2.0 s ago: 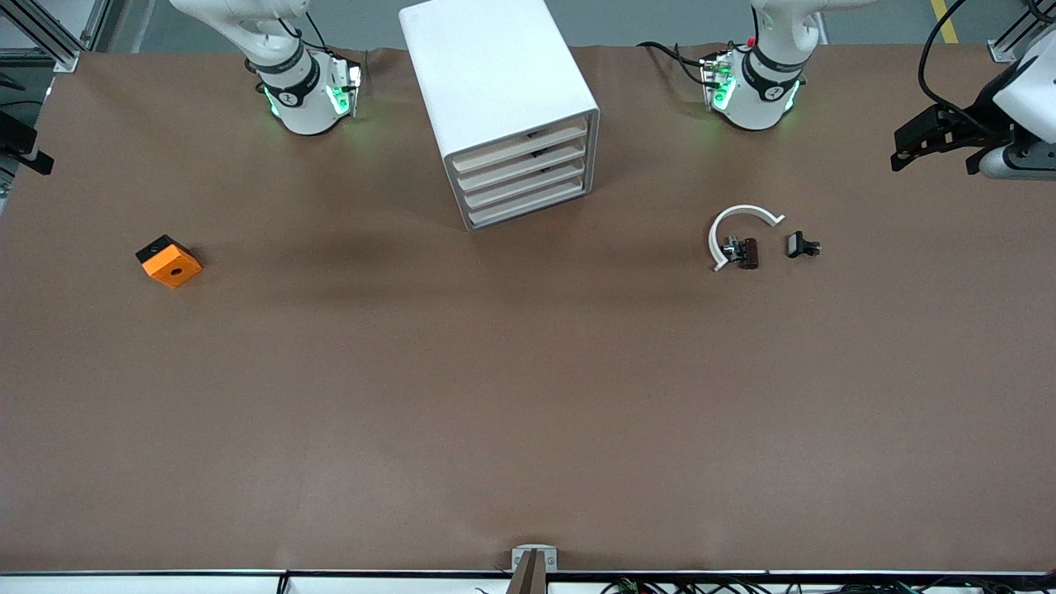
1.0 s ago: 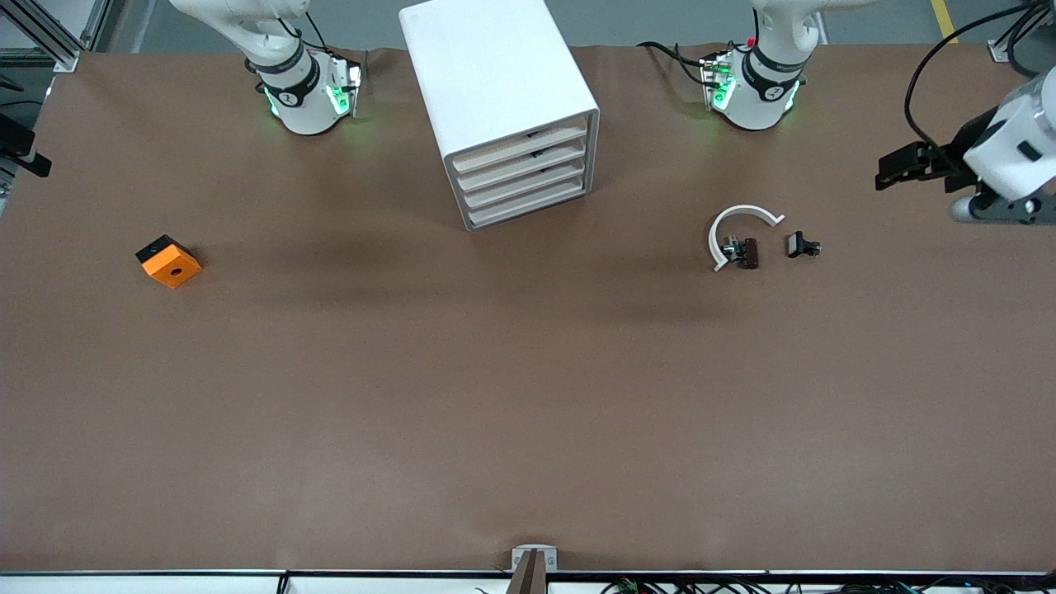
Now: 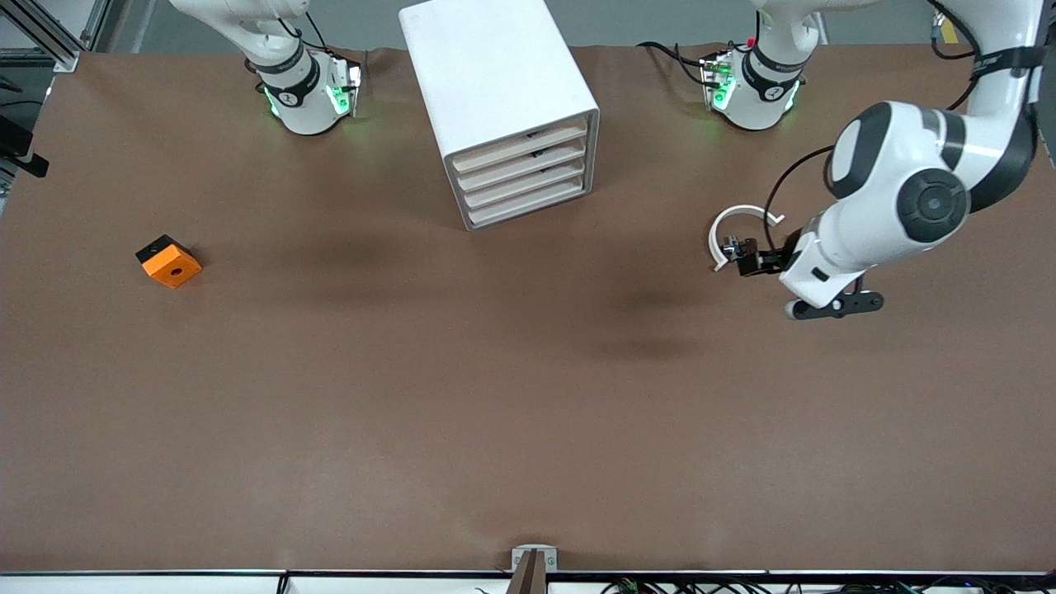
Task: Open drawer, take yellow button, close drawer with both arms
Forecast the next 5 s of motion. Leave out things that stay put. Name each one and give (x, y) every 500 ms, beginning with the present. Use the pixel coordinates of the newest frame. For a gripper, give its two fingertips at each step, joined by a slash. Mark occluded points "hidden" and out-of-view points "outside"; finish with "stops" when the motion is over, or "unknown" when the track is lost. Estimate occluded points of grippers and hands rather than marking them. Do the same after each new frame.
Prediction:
robot's left gripper: (749, 270)/(800, 264) (684, 270)/(728, 248) (643, 264)/(678, 225) (625, 258)/(649, 214) (622, 221)/(637, 184) (601, 195)/(609, 167) (585, 174)/(589, 154) (580, 160)/(583, 142) (578, 149)/(580, 134) (576, 142)/(578, 126) (575, 134)/(576, 120)
robot's right gripper: outside/(44, 171) outside/(70, 196) (20, 220)/(88, 217) (42, 248)/(106, 247) (50, 246)/(113, 251) (84, 240)/(143, 255) (152, 232)/(208, 257) (186, 231)/(239, 261) (216, 234)/(267, 266) (253, 236)/(302, 270) (301, 230)/(348, 265)

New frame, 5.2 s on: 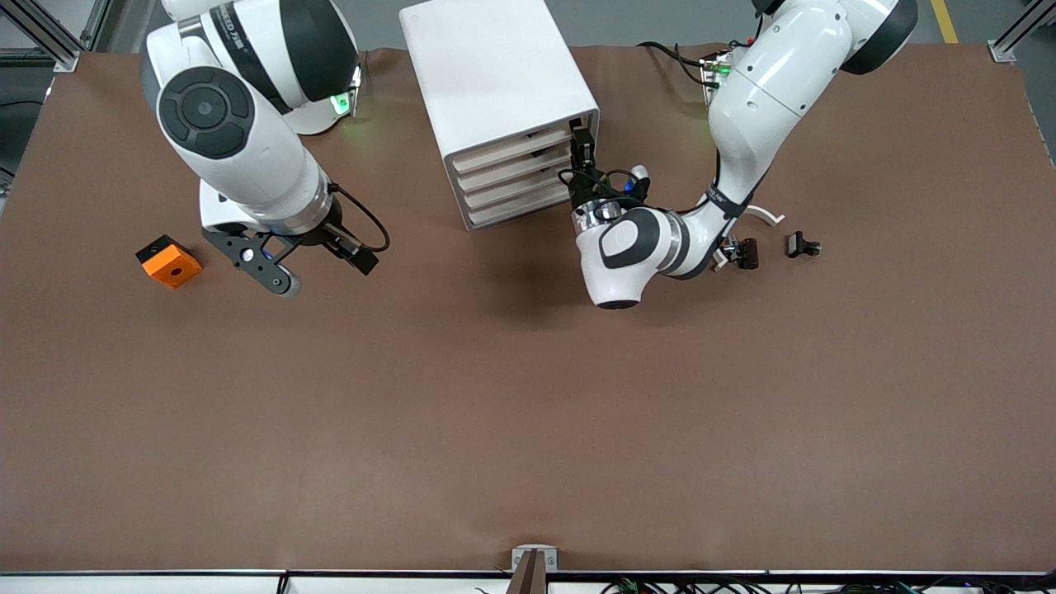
white drawer: (505, 99) (505, 99) (509, 109) (516, 128) (523, 145) (531, 165) (538, 181) stops
yellow button with black body: hidden hidden hidden (546, 141) (553, 155) (565, 175) (574, 191) stops
robot's left gripper: (572, 126)/(573, 118) (570, 124)/(571, 121) (572, 128)/(572, 124) (579, 146)/(580, 142) (585, 161)/(586, 158) (597, 187)/(597, 182) (605, 200)/(606, 194) (607, 213)/(612, 188) (619, 242)/(627, 205) (638, 295)/(650, 253) (646, 340)/(666, 298)
robot's right gripper: (316, 227)/(363, 263) (318, 227)/(364, 264) (333, 227)/(376, 265) (355, 223)/(395, 263) (401, 214)/(439, 254) (442, 195)/(482, 232) (500, 167)/(541, 200) (538, 174)/(578, 204) (546, 180)/(584, 210) (556, 185)/(593, 215) (553, 191)/(589, 221)

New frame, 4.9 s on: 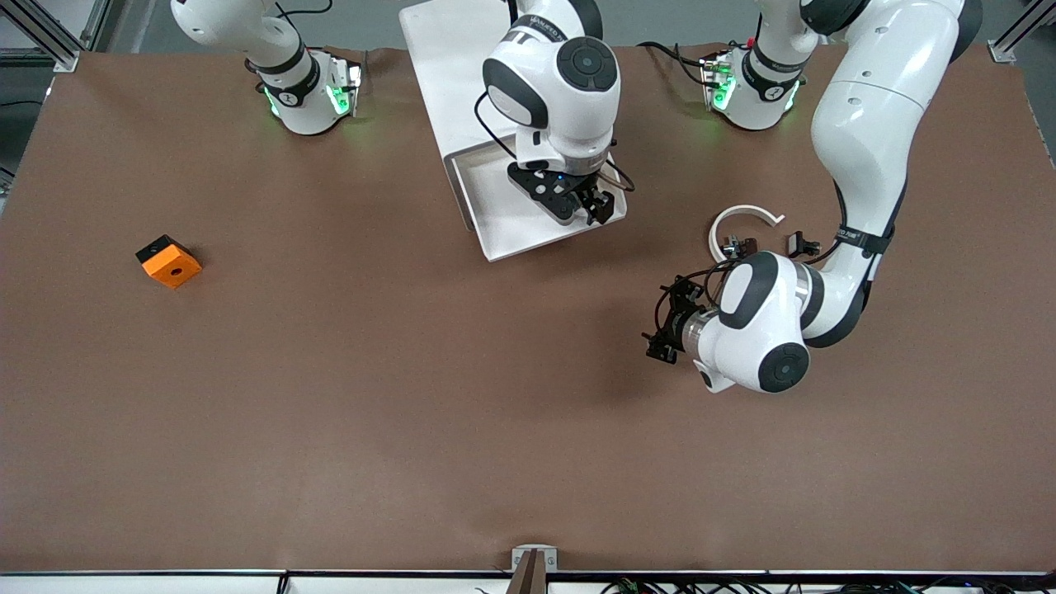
white drawer: (540, 185) (540, 185) (540, 185) (540, 185) (540, 185) (540, 185) (540, 185) (540, 185) (538, 180) (529, 160) (521, 139)
yellow button with black body: (574, 196) (574, 196) (574, 196) (574, 196) (574, 196) (534, 214) (367, 265) (254, 313) (184, 350) (167, 357) (150, 364)
robot's left gripper: (647, 333)/(663, 291) (647, 368)/(674, 330) (660, 390)/(694, 359) (665, 394)/(706, 367) (651, 385)/(693, 361) (622, 356)/(667, 335) (581, 310)/(628, 295) (551, 277)/(598, 266) (534, 256)/(582, 245) (518, 230)/(564, 218) (504, 209)/(549, 194)
robot's right gripper: (553, 189)/(590, 219) (550, 195)/(586, 226) (551, 196)/(585, 225) (560, 206)/(576, 219) (564, 204)/(580, 217) (511, 226)/(529, 242) (337, 284)/(360, 297) (225, 336)/(249, 343) (168, 369)/(191, 373) (133, 377)/(154, 380) (128, 378)/(148, 379)

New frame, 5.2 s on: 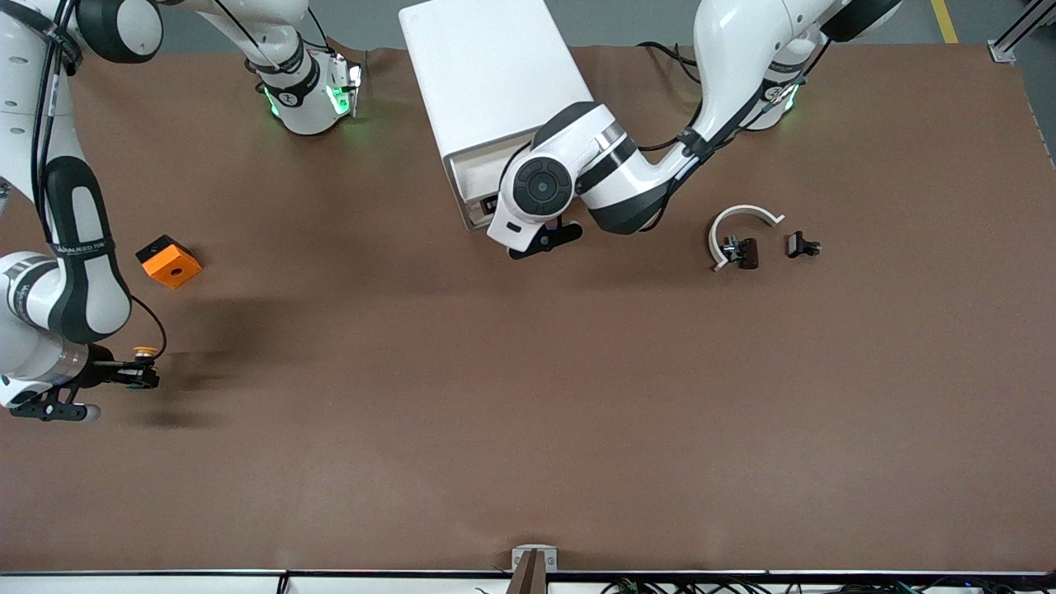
white drawer: (518, 132) (513, 119) (507, 102) stops
robot's left gripper: (498, 201)/(542, 186) (488, 188)/(531, 171) (484, 180)/(526, 161) (484, 179)/(526, 161) (494, 203)/(534, 182) (528, 255)/(571, 229) (627, 252)/(677, 228) (731, 210)/(791, 200) (801, 158)/(865, 155) (872, 135)/(932, 135) (882, 178)/(943, 178)
robot's right gripper: (131, 380)/(151, 381) (138, 377)/(157, 380) (143, 372)/(161, 374) (140, 370)/(169, 374) (130, 371)/(171, 375) (114, 355)/(159, 358) (70, 309)/(126, 311) (56, 265)/(119, 268) (27, 223)/(95, 227) (17, 206)/(85, 211) (28, 182)/(94, 186)

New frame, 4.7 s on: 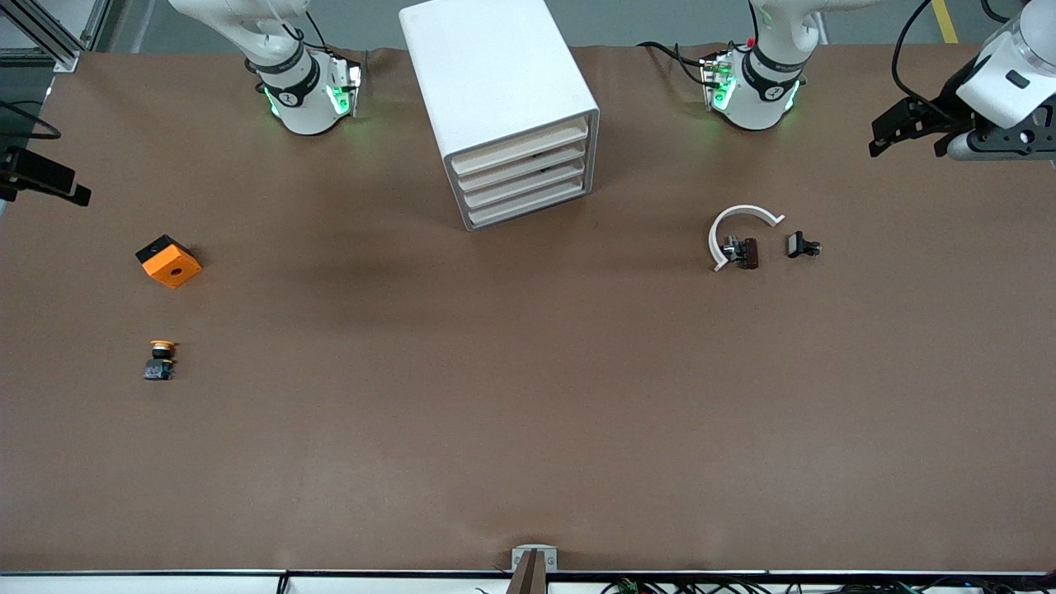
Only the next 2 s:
robot's left gripper: (873, 153)/(933, 152) (902, 206)/(967, 205) (909, 243)/(975, 241) (915, 245)/(982, 242) (916, 237)/(985, 235)
robot's right gripper: (19, 194)/(87, 198) (31, 174)/(97, 178) (24, 176)/(93, 178) (15, 168)/(85, 170) (17, 159)/(87, 161)

